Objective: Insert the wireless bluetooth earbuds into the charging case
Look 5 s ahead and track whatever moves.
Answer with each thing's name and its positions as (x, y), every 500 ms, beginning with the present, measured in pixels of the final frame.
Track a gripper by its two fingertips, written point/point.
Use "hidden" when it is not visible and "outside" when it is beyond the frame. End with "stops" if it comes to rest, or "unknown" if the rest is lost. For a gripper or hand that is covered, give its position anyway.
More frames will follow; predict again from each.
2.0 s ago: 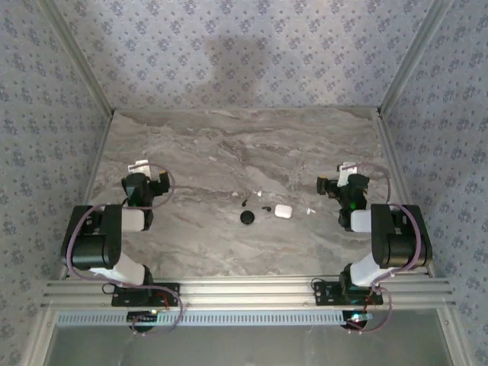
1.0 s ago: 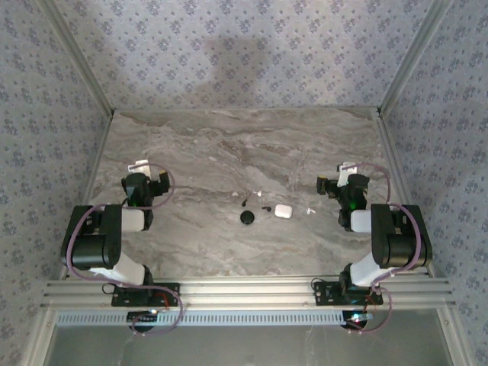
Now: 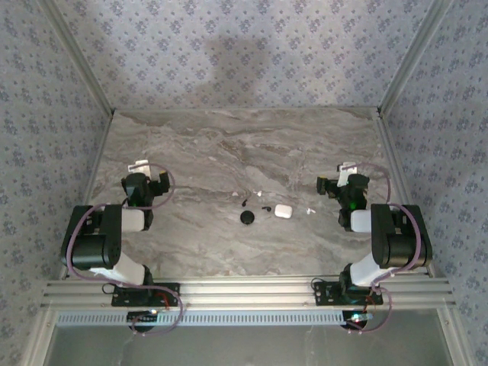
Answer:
white charging case: (283, 211) (283, 211) (283, 211) (283, 211) (283, 211) (283, 211) (287, 212) (287, 210) (278, 170) hidden hidden
robot's left gripper: (134, 177)/(160, 173) (138, 158)/(162, 155) (168, 157)/(188, 156) (178, 169)/(197, 167) (181, 168)/(200, 166) (181, 169)/(200, 167) (183, 170)/(200, 168) (190, 165)/(207, 165) (235, 158)/(247, 167) (251, 156)/(260, 170) (255, 154)/(264, 168)
robot's right gripper: (323, 177)/(348, 177) (322, 158)/(349, 158) (286, 194)/(313, 196) (278, 208)/(300, 213) (273, 206)/(296, 210) (276, 210)/(296, 213) (279, 211)/(296, 214) (281, 209)/(295, 213) (275, 170)/(287, 175) (267, 157)/(276, 161) (262, 156)/(270, 159)

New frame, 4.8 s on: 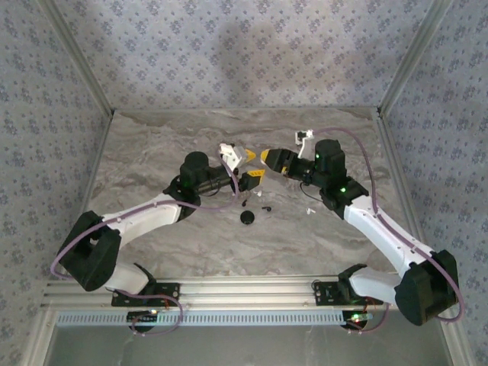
white charging case: hidden hidden hidden (261, 158) (267, 164) (266, 168) (266, 169) (269, 177) (269, 184) (263, 184) (262, 183)
robot's left gripper: (255, 156)/(264, 170) (256, 152)/(264, 164) (259, 155)/(264, 163) (256, 158)/(259, 162) (263, 162)/(264, 167) (264, 165)/(265, 171) (264, 165)/(265, 171) (260, 162)/(261, 178) (259, 178)/(258, 195) (260, 182)/(259, 195) (260, 184)/(259, 190)
robot's right gripper: (263, 155)/(272, 159) (260, 156)/(268, 159) (257, 157)/(264, 161) (267, 158)/(279, 160) (286, 165)/(291, 154) (271, 175)/(271, 162) (271, 172)/(271, 167) (276, 182)/(277, 178) (275, 187)/(274, 182) (267, 187)/(267, 182) (266, 191)/(265, 179)

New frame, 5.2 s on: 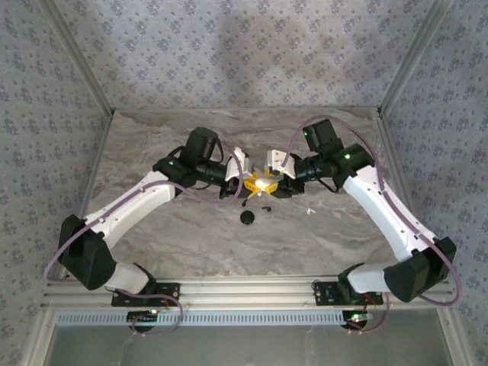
white charging case: (262, 183) (264, 181) (263, 179) (259, 178) (257, 176) stops
robot's left gripper: (260, 184)/(259, 190) (261, 181)/(260, 186) (261, 184)/(261, 189) (254, 181)/(255, 185) stops
robot's right gripper: (266, 190)/(266, 176) (272, 182)/(273, 168) (274, 175)/(276, 161) (283, 173)/(288, 160) (301, 190)/(312, 187) (309, 197)/(322, 202) (312, 204)/(325, 209) (309, 205)/(321, 210) (303, 201)/(314, 205) (300, 211)/(311, 214) (304, 206)/(316, 209)

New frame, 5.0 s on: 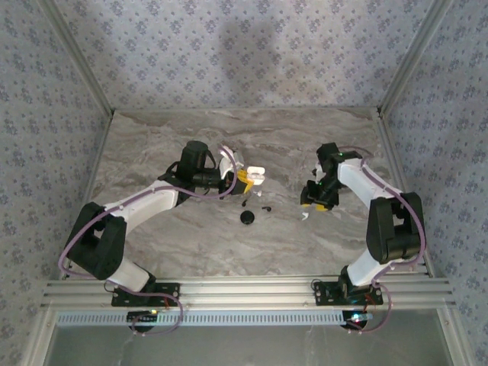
white charging case: (255, 175) (255, 175) (254, 175) (254, 175) (254, 175) (254, 176) (253, 176) (256, 180) (261, 184) (265, 183) (269, 179)
white earbud: (305, 216) (305, 216) (304, 215) (303, 213) (303, 213) (303, 213) (303, 213) (303, 210) (303, 206) (296, 197) hidden
robot's left gripper: (251, 180)/(252, 183) (251, 180)/(252, 184) (251, 180)/(252, 184) (250, 180)/(251, 183) (250, 180)/(251, 183) (250, 181)/(251, 184) (249, 180)/(250, 184) (249, 181)/(250, 184) (255, 188)/(256, 191) (262, 186)/(263, 189) (266, 186)/(267, 189)
robot's right gripper: (305, 206)/(316, 209) (300, 212)/(311, 214) (297, 209)/(307, 212) (302, 206)/(313, 207) (299, 210)/(309, 211) (298, 211)/(307, 212) (299, 211)/(307, 211) (300, 211)/(306, 211) (302, 202)/(308, 204) (295, 190)/(300, 192) (286, 177)/(291, 177)

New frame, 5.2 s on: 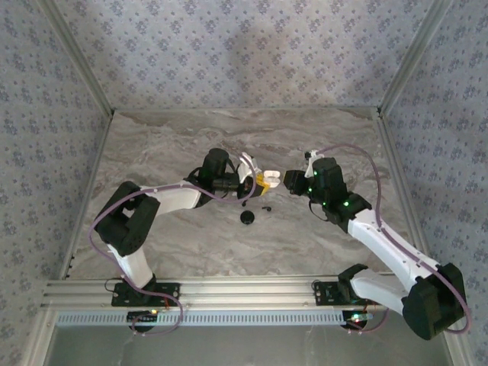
white charging case: (271, 178) (271, 176) (273, 173) (274, 170) (273, 169) (266, 167) (247, 163) (223, 158) (214, 158) stops
white earbud: hidden hidden hidden hidden hidden hidden (251, 164) (226, 159) (217, 159) stops
white earbud: hidden (258, 194) (258, 194) (258, 194) (258, 194) (258, 194) (258, 194) (258, 194) (258, 194) (260, 194) (278, 202)
robot's left gripper: (267, 183)/(268, 186) (268, 181)/(269, 184) (270, 178)/(272, 181) (271, 175)/(273, 178) (271, 173)/(273, 176) (269, 173)/(271, 176) (248, 169)/(250, 171) (218, 164)/(220, 165) (213, 164)/(216, 166) stops
robot's right gripper: (286, 175)/(291, 175) (285, 165)/(289, 166) (282, 164)/(287, 164) (281, 163)/(286, 164) (278, 165)/(283, 166) (283, 163)/(292, 163) (278, 171)/(287, 172) (258, 180)/(267, 182) (253, 191)/(263, 193) (256, 194)/(264, 195) (268, 200)/(275, 201)

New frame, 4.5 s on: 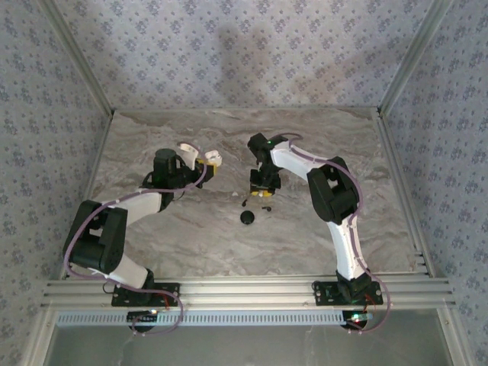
white charging case: (213, 159) (213, 159) (213, 159) (213, 159) (213, 159) (213, 159) (213, 160) (213, 161) (217, 163) (229, 165) (241, 167)
white earbud: (217, 159) (217, 160) (217, 160) (217, 160) (217, 160) (217, 160) (217, 161) (217, 162) (221, 163) (233, 166) (245, 168)
white earbud: (260, 194) (278, 202) (296, 211) (291, 210) (286, 209) (287, 207) (286, 207) (286, 207) (287, 206) (289, 205) (291, 204)
robot's left gripper: (212, 164)/(215, 166) (212, 164)/(215, 166) (212, 165)/(215, 166) (212, 165)/(215, 166) (212, 165)/(215, 166) (212, 165)/(215, 166) (212, 166)/(215, 167) (212, 167)/(215, 168) (212, 167)/(215, 168) (214, 168)/(216, 169) (236, 174)/(238, 176)
robot's right gripper: (256, 194)/(264, 195) (269, 200)/(275, 201) (293, 213)/(300, 213) (292, 209)/(302, 212) (285, 207)/(293, 211) (283, 203)/(291, 207) (282, 200)/(290, 204) (284, 202)/(290, 205) (284, 203)/(290, 205) (285, 204)/(290, 206) (290, 199)/(294, 201)

